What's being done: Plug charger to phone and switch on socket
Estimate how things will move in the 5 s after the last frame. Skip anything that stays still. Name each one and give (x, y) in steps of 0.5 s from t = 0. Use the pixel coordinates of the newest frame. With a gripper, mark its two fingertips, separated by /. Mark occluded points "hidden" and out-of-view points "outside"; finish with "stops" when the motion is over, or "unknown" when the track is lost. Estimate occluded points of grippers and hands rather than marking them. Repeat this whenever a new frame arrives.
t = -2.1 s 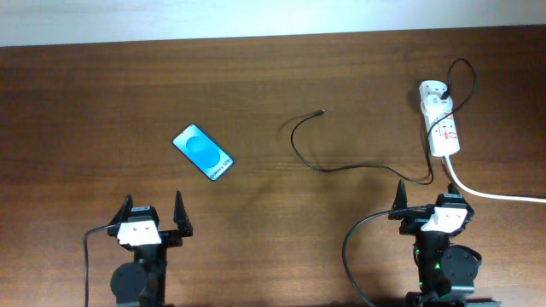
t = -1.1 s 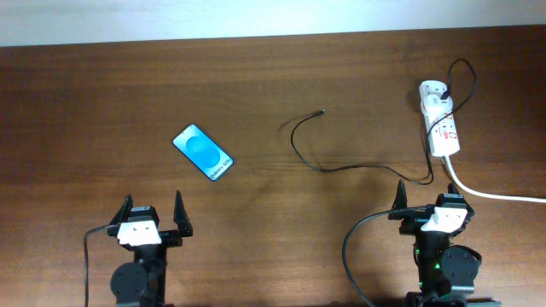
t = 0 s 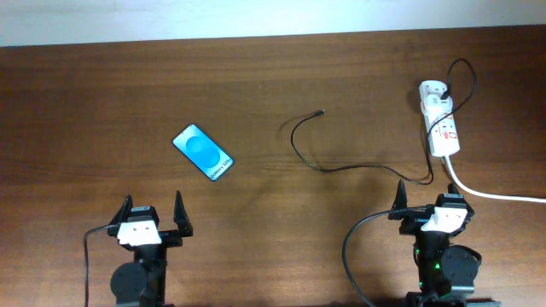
robot's left gripper: (131, 198)/(176, 193) (131, 198)/(176, 193) (141, 195)/(186, 195) (137, 187)/(184, 187) (154, 150)/(195, 148) (165, 171)/(201, 155) (176, 139)/(213, 120) (181, 157)/(212, 136) (188, 163)/(217, 142) stops

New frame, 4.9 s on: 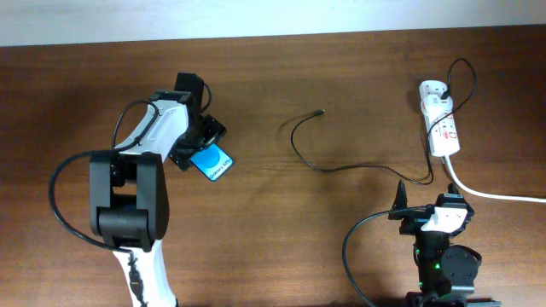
blue-screen smartphone: (203, 152) (203, 152) (200, 155) (200, 155) (206, 159) (214, 157) (234, 158) (254, 159) (269, 159) stops
robot's left gripper: (191, 165)/(217, 141) (189, 168)/(217, 145) (189, 167)/(217, 144) (190, 166)/(214, 147) (195, 170)/(218, 153) (205, 170)/(229, 153) (225, 162)/(253, 149) (244, 168)/(272, 154) (260, 168)/(286, 151) stops
robot's right gripper: (404, 181)/(451, 184) (404, 181)/(451, 184) (404, 181)/(451, 184) (404, 181)/(451, 184) (404, 181)/(451, 184) (404, 181)/(451, 184) (390, 183)/(435, 180) (353, 209)/(366, 201) (335, 214)/(336, 213) (272, 181)/(302, 189) (264, 155)/(282, 160)

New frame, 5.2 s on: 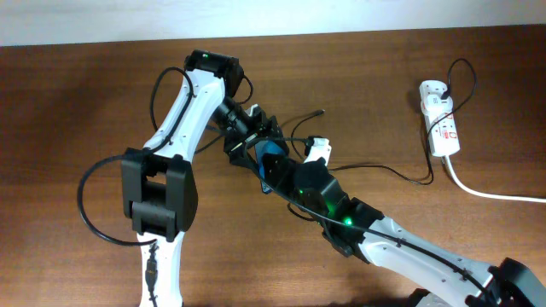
blue-screen smartphone: (270, 159) (271, 157) (274, 160) (297, 160) (323, 167) (295, 167) (258, 167) (245, 171) (238, 168) (231, 160) (239, 152)
robot's left gripper: (262, 168)/(288, 150) (264, 166)/(289, 148) (260, 168)/(292, 145) (217, 133)/(245, 111) (101, 177)/(153, 167) (196, 188)/(199, 155) (237, 177)/(240, 150) (239, 167)/(240, 161) (237, 163)/(237, 162) (218, 161)/(218, 160) (237, 137)/(237, 136)
robot's right gripper: (266, 154)/(281, 159) (269, 156)/(274, 159) (271, 159)/(271, 159) (302, 147)/(302, 147) (328, 172)/(328, 173) (298, 155)/(298, 156) (253, 168)/(253, 169) (247, 172)/(248, 172) (246, 166)/(249, 177) (280, 146)/(298, 163) (311, 104)/(327, 120)

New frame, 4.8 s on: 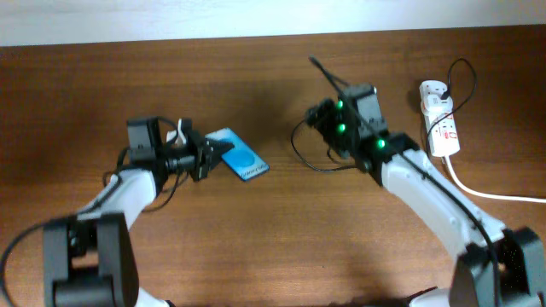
blue-screen smartphone: (237, 154) (241, 148) (241, 144) (269, 142) (264, 130) (259, 130) (262, 135) stops
black charging cable: (388, 168) (388, 168) (413, 193) (398, 189) (389, 187) (382, 186) stops
robot's left gripper: (233, 146)/(233, 145) (238, 138)/(238, 137) (238, 135)/(238, 135) (269, 132)/(269, 131) (263, 119)/(263, 119) (258, 119)/(258, 119) (262, 123)/(262, 123) (267, 127)/(267, 126) stops
robot's right gripper: (312, 104)/(333, 125) (307, 107)/(315, 115) (341, 160)/(342, 160) (302, 210)/(302, 210) (281, 202)/(282, 202) (274, 208)/(274, 208) (272, 201)/(272, 201) (275, 202)/(275, 202) stops

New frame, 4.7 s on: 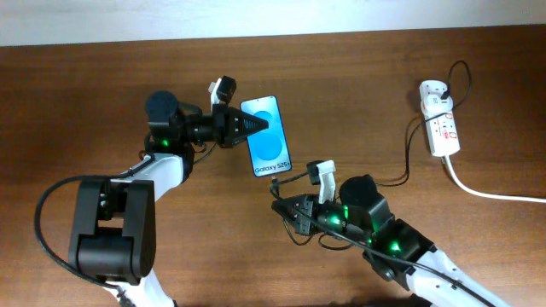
robot's right gripper: (276, 203)/(276, 203) (277, 202)/(277, 202) (277, 202)/(277, 202) (276, 201)/(276, 201) (276, 202)/(276, 202) (275, 201)/(275, 201) (275, 200)/(275, 200) (275, 200)/(275, 200) (273, 199)/(276, 198) (268, 196)/(289, 187) (274, 188)/(275, 188)

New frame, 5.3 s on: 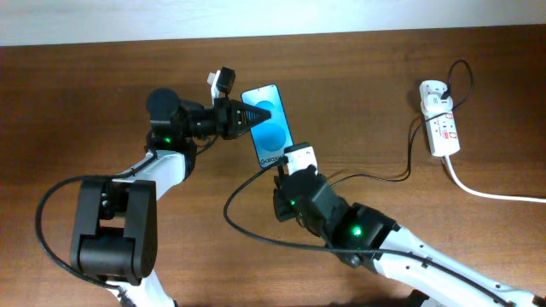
blue-screen smartphone: (268, 125) (282, 142) (289, 132) (295, 127) (299, 140) (302, 153) stops
black charging cable: (384, 179) (389, 182) (393, 187) (396, 191) stops
robot's left gripper: (270, 118)/(270, 118) (285, 131)/(285, 132) (363, 137)/(363, 137) (297, 130)/(297, 130) (302, 141)/(303, 141) (302, 144)/(314, 142) (286, 146)/(309, 139) (266, 145)/(299, 140) (230, 147)/(267, 144) (145, 156)/(198, 148) (101, 241)/(157, 227)
robot's right gripper: (278, 175)/(278, 175) (277, 194)/(315, 177) (421, 234)/(469, 220) (427, 232)/(476, 223) (416, 230)/(466, 222) (415, 229)/(464, 222) (409, 225)/(458, 220) (402, 213)/(442, 226) (411, 198)/(449, 224) (487, 136)/(507, 159) (471, 106)/(472, 106)

